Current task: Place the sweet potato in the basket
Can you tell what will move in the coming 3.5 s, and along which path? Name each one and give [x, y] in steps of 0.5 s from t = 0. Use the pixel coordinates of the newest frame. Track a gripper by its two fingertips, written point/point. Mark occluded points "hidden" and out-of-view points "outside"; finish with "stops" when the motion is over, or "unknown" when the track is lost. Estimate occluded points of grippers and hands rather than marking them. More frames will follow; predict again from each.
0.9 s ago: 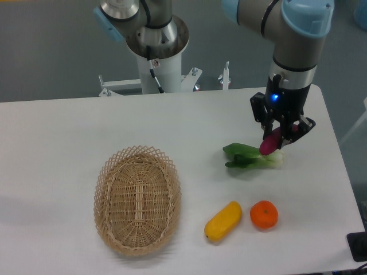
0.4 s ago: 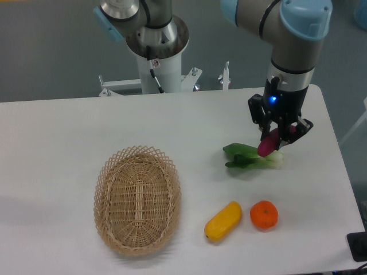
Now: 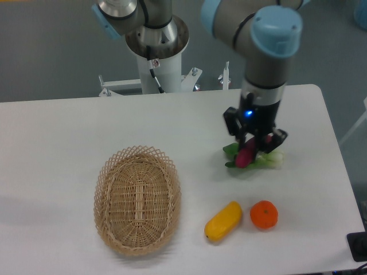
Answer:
purple sweet potato: [251, 152] [198, 170] [161, 186] [152, 191] [149, 194] [149, 197] stops
black two-finger gripper: [241, 148]/[259, 154] [189, 168]/[205, 171] [154, 184]/[168, 187] [143, 189]/[156, 193] [142, 189]/[154, 196] [139, 187]/[164, 200] [166, 180]/[199, 194] [201, 166]/[236, 179]

